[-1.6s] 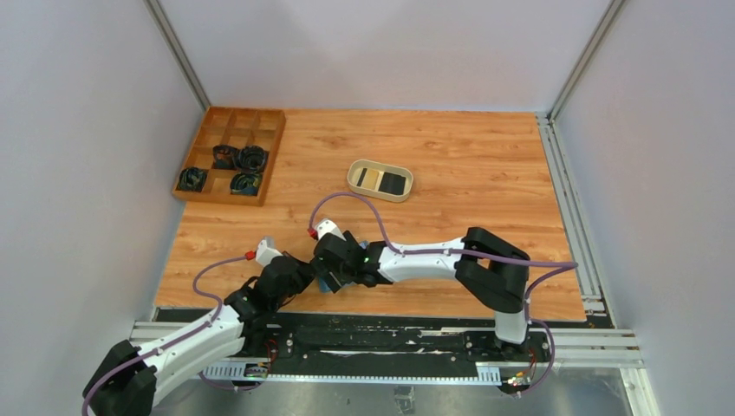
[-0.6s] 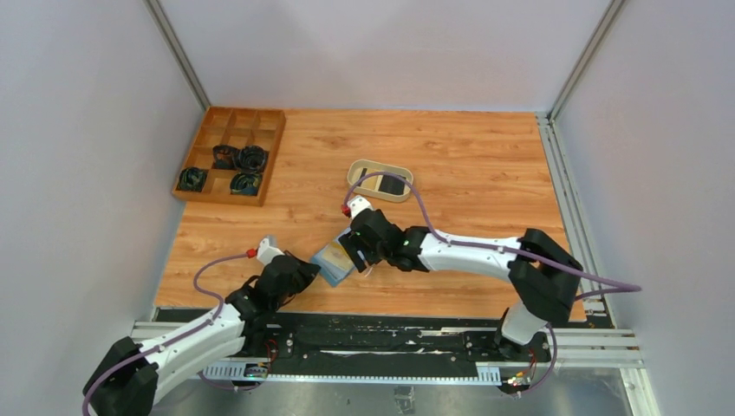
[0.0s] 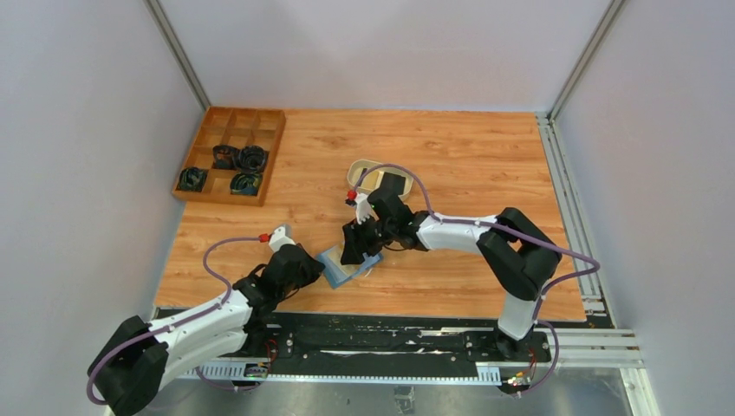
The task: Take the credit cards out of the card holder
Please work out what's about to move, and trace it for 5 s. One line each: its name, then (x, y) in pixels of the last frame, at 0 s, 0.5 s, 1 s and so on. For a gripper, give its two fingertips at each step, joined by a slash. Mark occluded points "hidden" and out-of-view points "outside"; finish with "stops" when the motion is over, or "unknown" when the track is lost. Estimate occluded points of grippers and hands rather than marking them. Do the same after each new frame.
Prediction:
robot's right gripper: (342, 261)/(353, 252) (344, 262)/(354, 254) (346, 263)/(351, 260) (350, 265)/(352, 264) (350, 266)/(350, 266) (363, 257)/(363, 257) (365, 256)/(366, 256) (351, 258)/(356, 257) (349, 259)/(355, 258) (347, 263)/(351, 262) (350, 265)/(350, 265)

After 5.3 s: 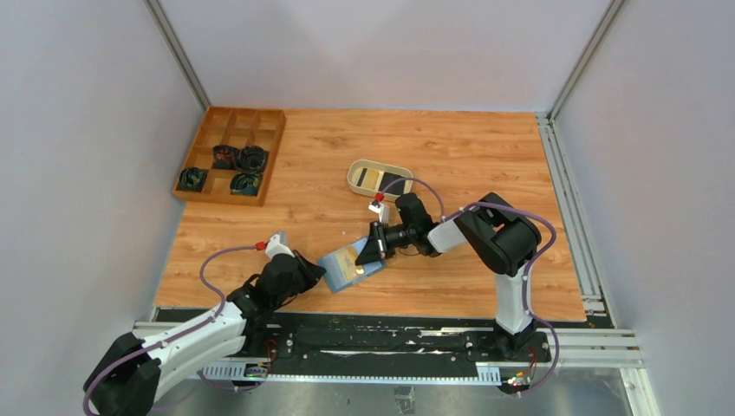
gold credit card: (350, 263) (365, 257) (369, 234) (370, 187) (372, 174) stops
robot's right gripper: (357, 262)/(357, 262) (371, 257)/(371, 257) (378, 241)/(378, 241) (377, 181)/(377, 181) (378, 173)/(378, 173) (375, 175)/(375, 175) (372, 176)/(372, 176) (368, 171)/(376, 177) (370, 182)/(386, 187) (341, 265)/(357, 251) (326, 271)/(345, 251)

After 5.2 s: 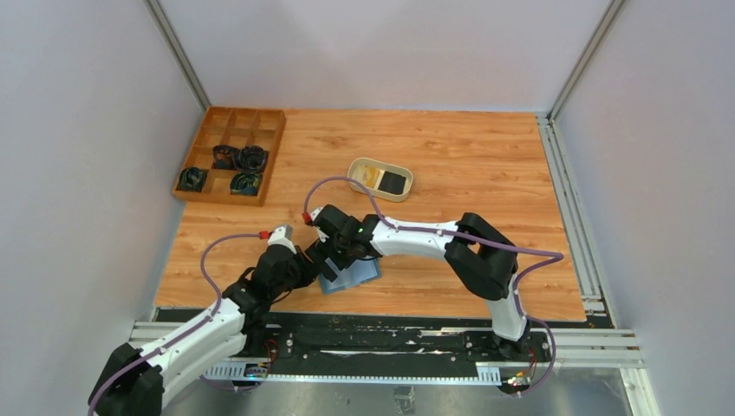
robot's right gripper: (326, 276)/(346, 256) (328, 273)/(348, 252) (338, 272)/(357, 250) (341, 270)/(361, 248) (341, 271)/(361, 248) (344, 265)/(363, 241) (343, 267)/(361, 244) (343, 267)/(362, 246) (343, 267)/(354, 256) (350, 271)/(359, 261) (346, 278)/(354, 270)

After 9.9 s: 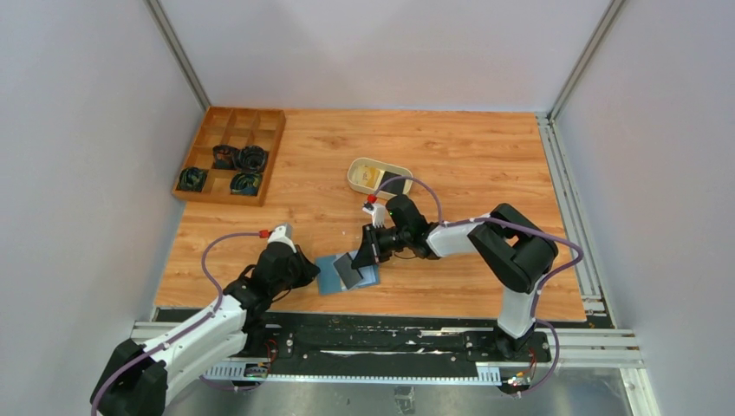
black credit card: (348, 270) (348, 270) (353, 267) (359, 262) (366, 258) (369, 256) (366, 262) (363, 268) stops
robot's right gripper: (352, 265)/(354, 265) (356, 264)/(357, 263) (356, 262)/(356, 262) (361, 260)/(361, 260) (371, 249)/(371, 249) (373, 247)/(373, 247) (372, 254)/(372, 254) (370, 259)/(371, 259) (367, 264)/(370, 264) (366, 266)/(376, 264) (354, 272)/(374, 262)

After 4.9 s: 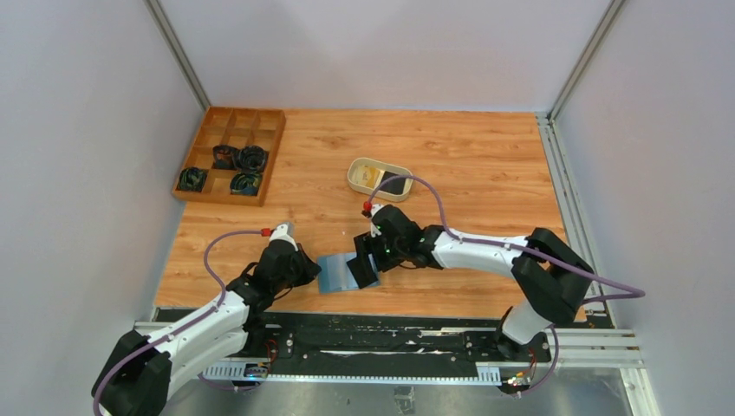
black credit card: (362, 271) (362, 271) (362, 271) (362, 271) (362, 271) (362, 271) (367, 271) (373, 242) (379, 205) (381, 178) (389, 181)
robot's right gripper: (357, 272)/(376, 263) (354, 274)/(375, 262) (354, 278)/(374, 265) (355, 277)/(372, 265) (354, 277)/(373, 264) (355, 276)/(371, 266) (360, 275)/(376, 265) (367, 261)/(384, 252) (371, 197)/(389, 195) (372, 172)/(390, 173) (382, 176)/(399, 179)

